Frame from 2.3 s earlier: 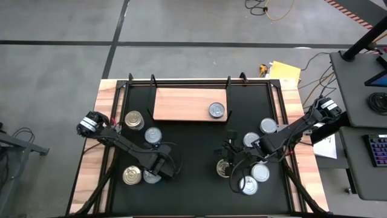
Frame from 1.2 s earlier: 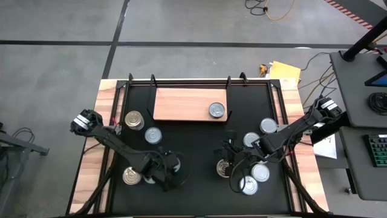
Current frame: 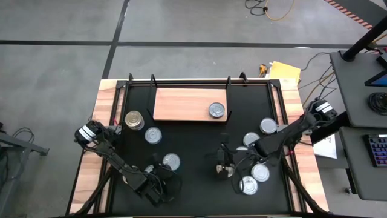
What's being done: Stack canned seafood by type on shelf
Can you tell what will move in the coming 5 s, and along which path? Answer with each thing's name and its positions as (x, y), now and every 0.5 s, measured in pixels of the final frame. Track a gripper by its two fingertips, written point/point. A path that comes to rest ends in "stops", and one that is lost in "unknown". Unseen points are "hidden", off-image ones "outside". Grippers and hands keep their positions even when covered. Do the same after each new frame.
left gripper: (175, 173)/(158, 157) (171, 172)/(154, 157) (168, 171)/(150, 156) (167, 173)/(150, 157) (167, 175)/(150, 158) (168, 175)/(152, 158) (173, 173)/(159, 154) (174, 172)/(166, 149) (171, 172)/(169, 149) stops
right gripper: (204, 156)/(213, 170) (195, 159)/(205, 173) (186, 159)/(197, 171) (184, 157)/(195, 167) (184, 156)/(194, 166) (185, 152)/(194, 165) (194, 146)/(202, 162) (201, 138)/(206, 158) (204, 139)/(208, 159) (204, 141)/(208, 160) (201, 142)/(206, 161)

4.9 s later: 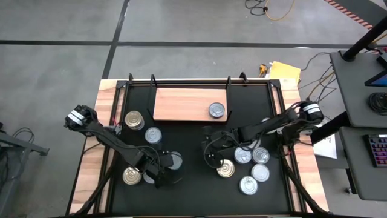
left gripper: (170, 171)/(169, 151) (171, 171)/(169, 152) (173, 170)/(169, 152) (174, 170)/(171, 154) (175, 170)/(171, 155) (176, 170)/(172, 155) (176, 170)/(172, 155) (177, 170)/(171, 156) (178, 171)/(170, 156) (177, 169)/(168, 156) (176, 167)/(167, 157)
right gripper: (202, 142)/(207, 161) (197, 143)/(202, 161) (192, 144)/(197, 162) (190, 142)/(196, 160) (189, 142)/(195, 160) (187, 146)/(194, 163) (185, 149)/(192, 165) (183, 150)/(190, 166) (181, 151)/(188, 166) (179, 152)/(186, 167) (177, 152)/(184, 167)

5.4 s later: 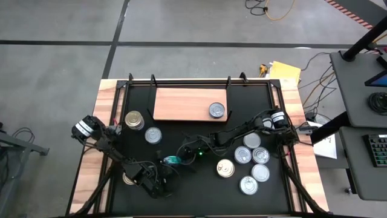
teal-labelled seafood can: (173, 160) (174, 159) (175, 159) (181, 156) (191, 155) (192, 154) (193, 152) (191, 140) (188, 125) (190, 110) (190, 109)
left gripper: (175, 166)/(166, 157) (175, 166)/(166, 157) (176, 168)/(164, 156) (177, 168)/(160, 153) (175, 159)/(155, 147) (180, 158)/(165, 146) (184, 156)/(175, 145) (184, 152)/(179, 139) (181, 145)/(175, 132) (174, 135)/(166, 122) (174, 136)/(166, 123)
right gripper: (176, 152)/(183, 167) (175, 153)/(181, 166) (175, 154)/(179, 165) (181, 151)/(184, 162) (192, 150)/(192, 160) (194, 150)/(193, 160) (196, 147)/(194, 158) (194, 135)/(191, 146) (192, 121)/(188, 131) (193, 104)/(188, 117) (192, 103)/(189, 116)

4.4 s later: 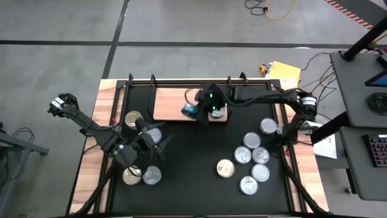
teal-labelled seafood can: (190, 111) (190, 109) (190, 111) (188, 110) (188, 109) (188, 107) (188, 106) (187, 104) stops
left gripper: (174, 135)/(166, 122) (174, 136)/(166, 123) (174, 136)/(167, 123) (174, 136)/(167, 123) (174, 136)/(167, 123) (174, 136)/(167, 123) (174, 136)/(167, 123) (174, 136)/(167, 123) (175, 136)/(170, 123) (182, 137)/(182, 122) (183, 123)/(184, 104)
right gripper: (193, 105)/(188, 117) (192, 103)/(189, 116) (192, 105)/(189, 117) (190, 104)/(187, 117) (190, 102)/(187, 115) (190, 100)/(188, 114) (190, 99)/(189, 114) (190, 95)/(189, 112) (198, 94)/(197, 113) (216, 102)/(217, 120) (223, 107)/(224, 124)

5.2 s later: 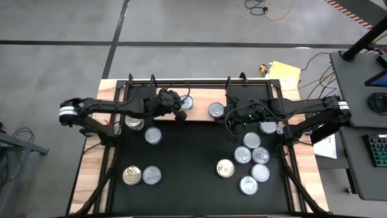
left gripper: (183, 116)/(184, 97) (185, 113)/(186, 93) (184, 112)/(184, 95) (182, 112)/(183, 95) (180, 111)/(181, 95) (177, 110)/(179, 94) (174, 109)/(175, 93) (171, 108)/(172, 92) (169, 107)/(170, 91) (168, 105)/(167, 89) (168, 104)/(165, 88)

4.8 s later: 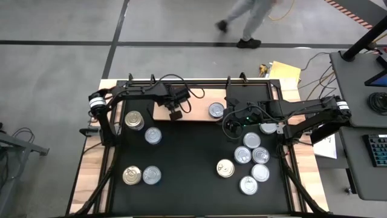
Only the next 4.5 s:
left gripper: (167, 104)/(165, 88) (168, 104)/(164, 88) (169, 104)/(164, 88) (173, 113)/(171, 96) (178, 124)/(180, 105) (168, 148)/(167, 129) (159, 172)/(154, 154) (157, 182)/(148, 163) (158, 183)/(148, 164) (159, 184)/(152, 164)
right gripper: (221, 108)/(222, 125) (221, 108)/(222, 125) (221, 108)/(222, 125) (220, 110)/(222, 127) (220, 113)/(221, 130) (223, 126)/(224, 143) (226, 139)/(226, 156) (227, 146)/(225, 162) stops

